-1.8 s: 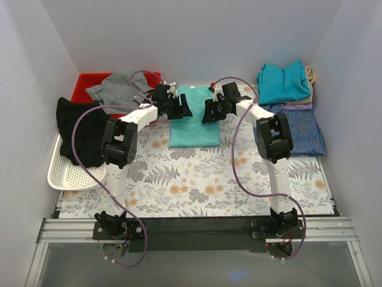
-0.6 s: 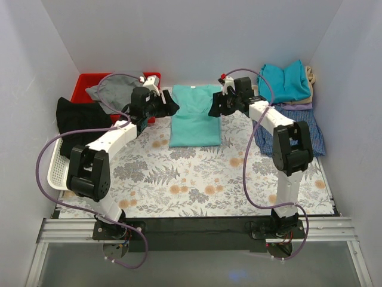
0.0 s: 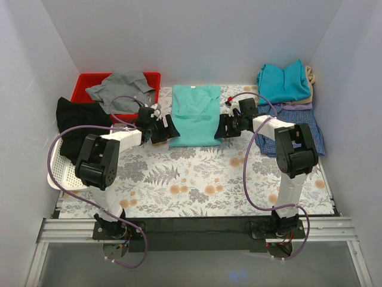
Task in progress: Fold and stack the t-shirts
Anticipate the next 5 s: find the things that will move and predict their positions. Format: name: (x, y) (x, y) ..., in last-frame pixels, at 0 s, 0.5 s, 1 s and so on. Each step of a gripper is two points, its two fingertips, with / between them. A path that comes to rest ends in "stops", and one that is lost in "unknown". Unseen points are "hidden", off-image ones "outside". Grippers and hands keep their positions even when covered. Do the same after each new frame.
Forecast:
mint green t-shirt: (195, 116) (197, 116) (199, 131) (202, 158) (203, 161) (204, 152) (204, 147) stops
robot's left gripper: (166, 139)/(179, 135) (175, 140)/(184, 135) (178, 154)/(179, 154) (180, 187)/(181, 186) (177, 183)/(178, 182) (182, 161)/(183, 161) (176, 155)/(178, 154) (172, 146)/(182, 143) (170, 185)/(185, 179) (180, 174)/(191, 167) (181, 177)/(182, 177)
robot's right gripper: (215, 137)/(223, 136) (211, 137)/(218, 138) (215, 152)/(215, 152) (219, 187)/(219, 187) (221, 188)/(221, 188) (219, 164)/(219, 164) (221, 166)/(221, 166) (215, 153)/(215, 153) (220, 166)/(220, 166) stops

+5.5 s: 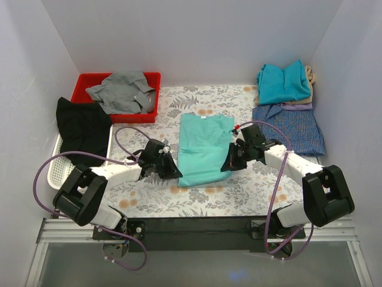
mint green t-shirt: (205, 149) (207, 151) (207, 151) (208, 151) (209, 151) (210, 151) (210, 143) (209, 135) (213, 129) (219, 122) (226, 121)
robot's left gripper: (181, 176)/(182, 175) (176, 178)/(186, 175) (175, 185)/(184, 181) (180, 187)/(183, 186) (182, 185)/(183, 185) (181, 180)/(182, 180) (187, 156)/(189, 156) (183, 136)/(184, 135) (194, 110)/(195, 109) (205, 102)/(205, 102) (206, 110)/(210, 109)
robot's right gripper: (222, 169)/(222, 169) (221, 173)/(231, 175) (228, 183)/(242, 187) (225, 182)/(233, 185) (228, 184)/(228, 184) (227, 181)/(227, 181) (224, 156)/(224, 156) (226, 141)/(226, 141) (232, 133)/(232, 133) (237, 126)/(237, 126) (243, 122)/(250, 123)

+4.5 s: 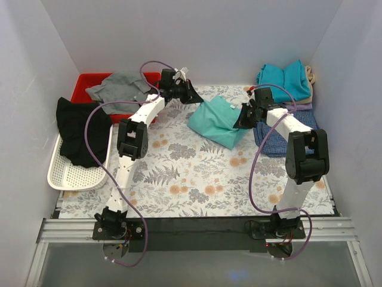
mint green t-shirt: (219, 122) (226, 121) (226, 121) (227, 121) (227, 125) (225, 150) (227, 151) (227, 152) stops
robot's left gripper: (203, 101)/(203, 101) (208, 107)/(211, 106) (198, 100)/(203, 100) (193, 108)/(198, 108) (190, 109)/(195, 109) (185, 116)/(190, 116) (193, 145)/(200, 143) (200, 150)/(207, 149) (197, 146)/(206, 145) (205, 149)/(209, 149) (210, 138)/(213, 138)
robot's right gripper: (235, 127)/(235, 127) (245, 127)/(246, 127) (237, 106)/(252, 107) (222, 103)/(235, 103) (212, 114)/(224, 111) (203, 141)/(214, 136) (224, 122)/(240, 120) (236, 140)/(253, 141) (238, 142)/(255, 144) (240, 148)/(257, 150) (242, 154)/(259, 156)

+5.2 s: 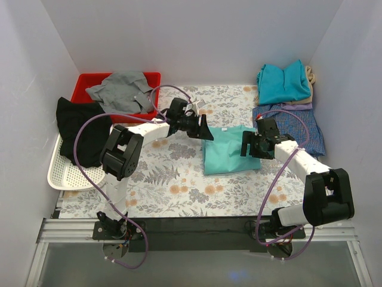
mint green t-shirt: (230, 150) (230, 150) (230, 148) (228, 143) (225, 138) (224, 137) (225, 135) (228, 128) (229, 118) (228, 105) (223, 99)
robot's left gripper: (208, 139)/(214, 139) (207, 144)/(213, 144) (209, 144)/(210, 144) (214, 126)/(215, 126) (209, 126)/(209, 126) (210, 123)/(211, 123) (210, 124)/(211, 124) (213, 108)/(214, 108) (210, 104)/(211, 104) (206, 92)/(207, 92) (193, 93)/(196, 93)
robot's right gripper: (242, 154)/(259, 156) (242, 154)/(259, 156) (242, 154)/(259, 156) (245, 154)/(262, 156) (245, 140)/(261, 142) (237, 133)/(249, 133) (245, 128)/(245, 128) (250, 120)/(250, 120) (248, 109)/(248, 109) (243, 92)/(245, 92) (237, 88)/(245, 88)

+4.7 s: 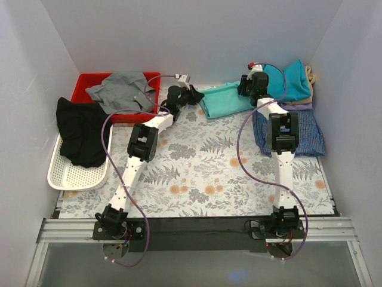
mint green t-shirt: (227, 100) (220, 98) (219, 99) (218, 99) (217, 102) (217, 131) (216, 144) (214, 151) (211, 157) (211, 159) (215, 154)
robot's left gripper: (203, 95)/(203, 95) (190, 91)/(199, 92) (184, 93)/(195, 93) (197, 104)/(208, 105) (202, 115)/(203, 115) (200, 135)/(201, 135) (186, 165)/(192, 165) (181, 152)/(190, 152) (188, 152)/(195, 152) (193, 155)/(194, 155) (197, 140)/(198, 140)
robot's right gripper: (239, 88)/(244, 88) (238, 92)/(246, 92) (237, 85)/(246, 85) (233, 101)/(241, 101) (234, 109)/(235, 110) (233, 134)/(233, 134) (234, 157)/(244, 156) (234, 154)/(245, 154) (231, 157)/(240, 157) (232, 156)/(232, 156) (236, 147)/(236, 147)

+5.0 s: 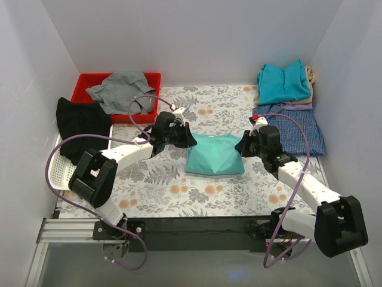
mint green t-shirt: (215, 154) (216, 150) (216, 149) (216, 149) (216, 149) (216, 149) (216, 149) (216, 149) (216, 149) (213, 145) (213, 146)
robot's left gripper: (196, 143)/(197, 143) (193, 141)/(196, 141) (187, 120)/(193, 121) (200, 146)/(203, 145) (198, 151)/(202, 151) (197, 144)/(200, 144) (195, 154)/(199, 154) (194, 143)/(198, 143) (184, 146)/(194, 144) (194, 146)/(203, 142) (193, 146)/(203, 142)
robot's right gripper: (236, 146)/(236, 146) (239, 148)/(240, 148) (232, 128)/(241, 127) (225, 139)/(233, 139) (233, 138)/(242, 137) (232, 140)/(241, 140) (236, 155)/(245, 155) (243, 147)/(255, 149) (233, 151)/(243, 154) (219, 145)/(226, 147) (221, 143)/(221, 143)

